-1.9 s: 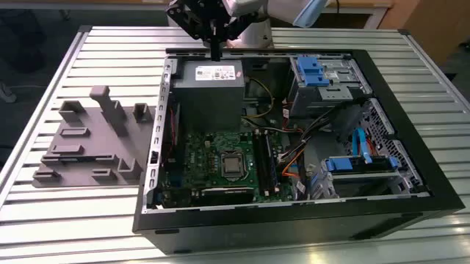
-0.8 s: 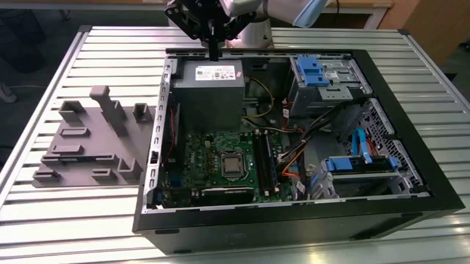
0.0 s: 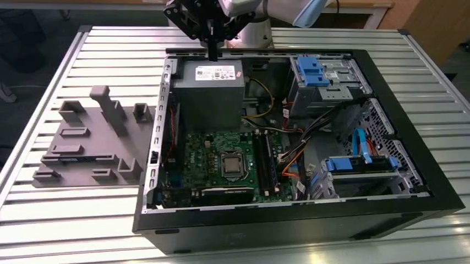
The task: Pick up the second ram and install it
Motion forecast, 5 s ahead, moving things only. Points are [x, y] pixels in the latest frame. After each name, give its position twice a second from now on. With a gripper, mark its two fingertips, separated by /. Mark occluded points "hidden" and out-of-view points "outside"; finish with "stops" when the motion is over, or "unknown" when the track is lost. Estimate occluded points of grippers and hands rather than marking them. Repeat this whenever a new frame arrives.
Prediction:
gripper: [213, 59]/[212, 59] [209, 59]/[209, 59] [204, 59]/[203, 59] [200, 59]/[200, 59] [197, 60]/[197, 60] [193, 60]/[193, 60] [189, 60]/[189, 60] [186, 60]/[185, 60] [183, 60]/[182, 60] [179, 60]/[178, 60] [170, 61]/[169, 61]

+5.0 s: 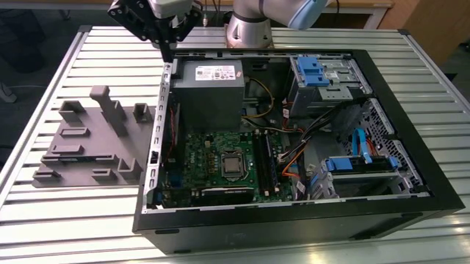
gripper: [170, 61]/[169, 61] [160, 61]/[159, 61] [151, 61]/[151, 61] [144, 62]/[143, 62] [135, 63]/[135, 63] [126, 63]/[125, 63] [116, 63]/[116, 63] [107, 65]/[107, 64] [102, 65]/[101, 65] [94, 67]/[94, 67] [86, 68]/[86, 68]

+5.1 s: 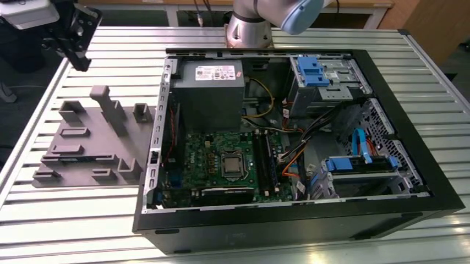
gripper: [84, 69]/[84, 69] [75, 71]/[75, 71] [66, 72]/[65, 72] [55, 74]/[55, 74] [45, 75]/[45, 75] stops

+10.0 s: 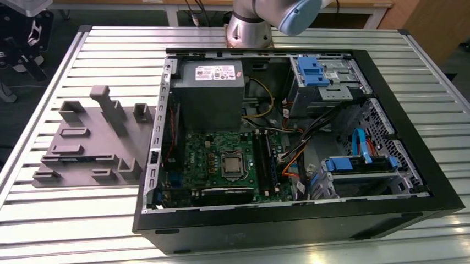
gripper: [41, 79]/[40, 79] [41, 80]/[40, 80] [41, 80]/[40, 80] [41, 81]/[40, 81] [41, 81]/[41, 82] [42, 82]/[41, 82] [42, 83]/[42, 83] [43, 85]/[43, 85] stops

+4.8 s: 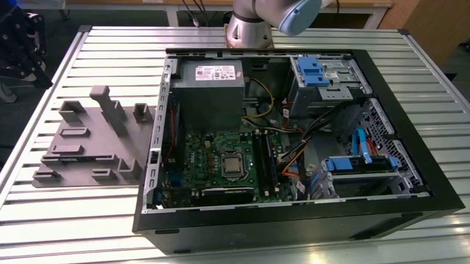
gripper: [44, 88]/[44, 88] [45, 88]/[44, 88] [46, 90]/[46, 90] [48, 93]/[48, 94] [53, 94]/[47, 102] [54, 96]/[47, 107] [52, 100]/[46, 111] [53, 102]/[45, 116] [56, 105]/[48, 119] [58, 109]/[50, 123] [58, 112]/[51, 126]

